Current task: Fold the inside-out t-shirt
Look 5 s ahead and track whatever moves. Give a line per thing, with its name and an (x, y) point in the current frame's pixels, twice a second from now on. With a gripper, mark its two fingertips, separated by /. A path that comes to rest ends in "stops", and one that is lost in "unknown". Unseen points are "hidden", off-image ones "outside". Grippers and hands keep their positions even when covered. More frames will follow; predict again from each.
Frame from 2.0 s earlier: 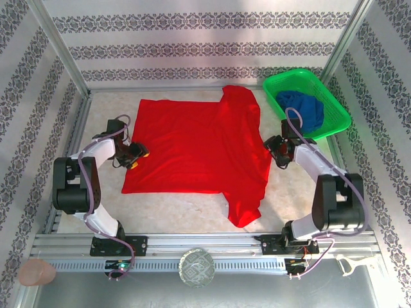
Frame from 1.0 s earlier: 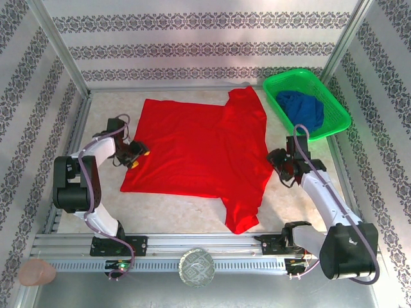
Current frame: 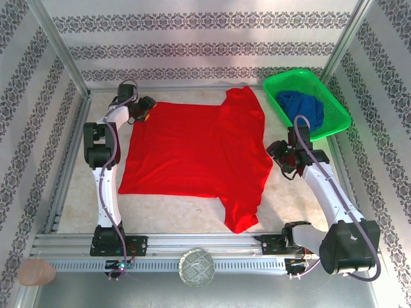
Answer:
red t-shirt: (202, 154) (196, 153) (191, 152) (186, 151) stops
robot's left gripper: (148, 115)/(154, 106) (137, 113)/(142, 103) (156, 138)/(163, 128) (134, 153)/(145, 141) (130, 158)/(142, 145) (128, 161)/(141, 146) (127, 162)/(140, 147) (124, 168)/(138, 150) (112, 196)/(124, 175) (113, 208)/(121, 189) (115, 204)/(118, 197)
robot's right gripper: (271, 151)/(278, 160) (265, 155)/(273, 164) (242, 171)/(253, 178) (249, 208)/(257, 213) (248, 210)/(255, 214) (246, 208)/(253, 212) (242, 208)/(250, 211) (250, 211)/(250, 211) (255, 220)/(255, 220) stops

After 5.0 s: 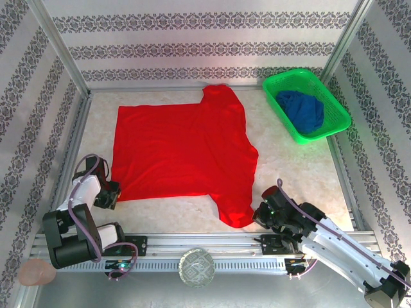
red t-shirt: (187, 153) (187, 153) (187, 148) (186, 141) (185, 136) (184, 133) (184, 133) (184, 133) (185, 134) (185, 141) (186, 151)
robot's left gripper: (115, 204)/(118, 197) (114, 194)/(114, 194) (110, 184)/(110, 184) (109, 168)/(109, 168) (112, 154)/(112, 154) (116, 142)/(117, 140) (111, 141)/(122, 123) (132, 151)/(145, 134) (133, 155)/(146, 140) (129, 163)/(143, 148) (127, 169)/(141, 153)
robot's right gripper: (254, 219)/(254, 219) (254, 212)/(254, 213) (254, 195)/(254, 195) (243, 162)/(243, 162) (236, 133)/(236, 133) (239, 117)/(239, 117) (243, 117)/(252, 126) (241, 153)/(251, 159) (248, 162)/(249, 162) (263, 174)/(263, 175) (258, 170)/(265, 174)

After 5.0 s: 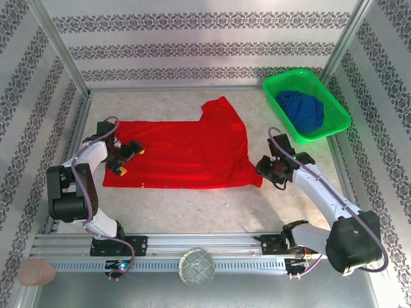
robot's left gripper: (127, 169)/(142, 153) (125, 156)/(140, 140) (127, 155)/(141, 139) (128, 153)/(142, 137) (129, 152)/(143, 136) (130, 153)/(144, 137) (130, 154)/(144, 137) (129, 155)/(143, 139) (129, 156)/(143, 139) (129, 157)/(143, 141) (130, 162)/(144, 146)
robot's right gripper: (259, 171)/(266, 175) (235, 165)/(242, 169) (226, 165)/(233, 169) (229, 167)/(236, 170) (227, 160)/(228, 161) (208, 123)/(217, 128) (237, 146)/(247, 153) (236, 150)/(242, 154) (230, 131)/(230, 131) (236, 135)/(246, 143) (251, 176)/(257, 180)

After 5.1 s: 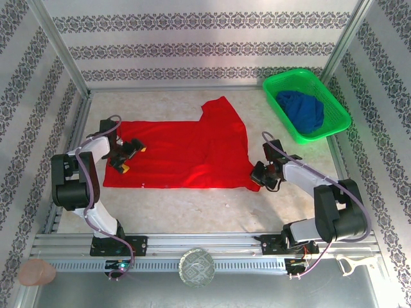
red t-shirt: (186, 151) (190, 155) (190, 155) (190, 155) (190, 154) (189, 154) (189, 154) (189, 154) (189, 154) (191, 160) (193, 166)
robot's left gripper: (129, 167)/(143, 151) (118, 155)/(135, 141) (114, 163)/(129, 156) (119, 162)/(126, 159) (119, 156)/(119, 156) (114, 160)/(114, 160) (101, 152)/(120, 140) (123, 163)/(141, 151) (124, 165)/(142, 153) (125, 171)/(143, 158) (122, 162)/(139, 149)
robot's right gripper: (254, 180)/(254, 180) (262, 183)/(263, 183) (262, 183)/(263, 183) (263, 183)/(263, 183) (264, 183)/(264, 183) (259, 179)/(266, 186) (265, 164)/(274, 171) (268, 183)/(275, 189) (263, 183)/(268, 188) (276, 187)/(276, 187) (285, 179)/(291, 190)

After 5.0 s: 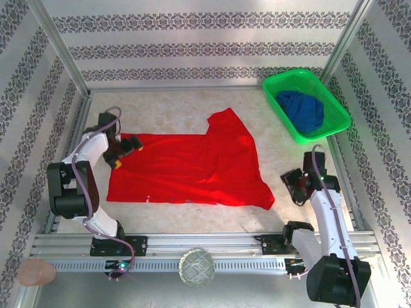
robot's left gripper: (122, 163)/(140, 150) (114, 133)/(130, 124) (116, 134)/(132, 126) (116, 135)/(132, 127) (116, 134)/(133, 125) (116, 133)/(133, 125) (116, 132)/(131, 126) (121, 133)/(131, 130) (126, 133)/(126, 133) (114, 134)/(128, 130) (119, 132)/(126, 130)
robot's right gripper: (284, 180)/(290, 191) (255, 113)/(264, 120) (230, 97)/(240, 101) (228, 105)/(237, 109) (228, 106)/(231, 108) (230, 108)/(230, 108) (229, 110)/(229, 110) (229, 107)/(229, 107) (231, 98)/(231, 99) stops

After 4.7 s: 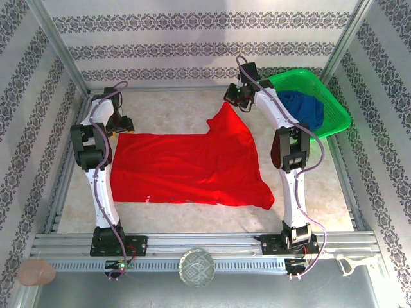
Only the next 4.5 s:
red t-shirt: (193, 165) (193, 165) (193, 165) (193, 165) (191, 170) (191, 175) stops
robot's left gripper: (116, 136)/(129, 133) (118, 134)/(128, 132) (120, 136)/(125, 135) (123, 139)/(123, 139) (121, 140)/(121, 140) (117, 149)/(117, 149) (114, 151)/(114, 151) (111, 164)/(119, 158) (119, 152)/(131, 143) (127, 155)/(139, 146)
robot's right gripper: (228, 100)/(228, 100) (228, 99)/(228, 99) (227, 99)/(228, 99) (230, 101)/(230, 101) (237, 119)/(237, 119) (237, 145)/(238, 145) (246, 157)/(246, 157) (244, 179)/(254, 184) (219, 160)/(232, 163) (220, 168)/(220, 168)

